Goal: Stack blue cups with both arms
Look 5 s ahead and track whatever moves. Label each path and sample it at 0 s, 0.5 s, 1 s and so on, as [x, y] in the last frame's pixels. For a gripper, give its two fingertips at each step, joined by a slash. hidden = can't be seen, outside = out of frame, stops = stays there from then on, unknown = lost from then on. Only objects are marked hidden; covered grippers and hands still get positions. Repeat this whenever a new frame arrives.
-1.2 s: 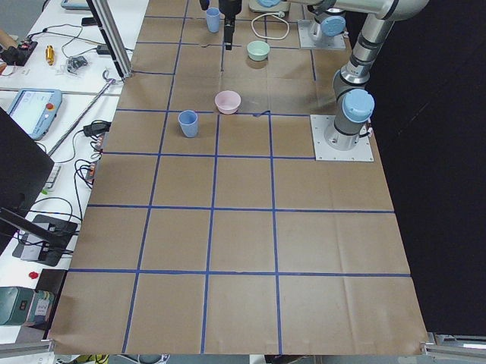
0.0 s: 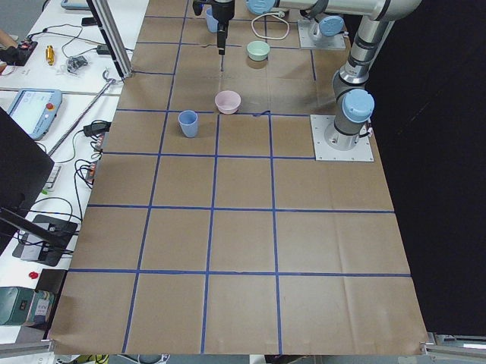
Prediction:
blue cup: [188, 124] [188, 124] [188, 124] [188, 124] [188, 123] [186, 121] [190, 94] [195, 68] stops
right gripper: [222, 55]/[222, 49] [201, 83]/[200, 77] [185, 107]/[184, 101] [187, 115]/[185, 110] [187, 123]/[186, 117] [185, 117]/[185, 115] [190, 90]/[189, 88] [194, 64]/[194, 61] [195, 56]/[195, 53] [196, 52]/[197, 47] [202, 49]/[203, 44]

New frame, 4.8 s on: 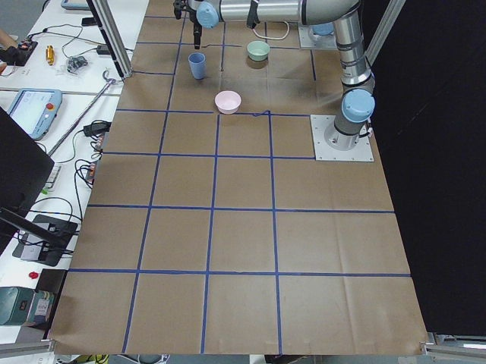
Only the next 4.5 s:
blue cup: hidden hidden [195, 33] [195, 40] [197, 51] [197, 54] stops
left gripper: outside outside [196, 26]/[198, 24] [196, 33]/[198, 31] [197, 44]/[200, 41] [194, 42]/[199, 36] [192, 40]/[198, 33] outside outside outside
right gripper: [197, 49]/[197, 44] [211, 50]/[212, 44] [226, 50]/[226, 45] [232, 53]/[232, 47] stops

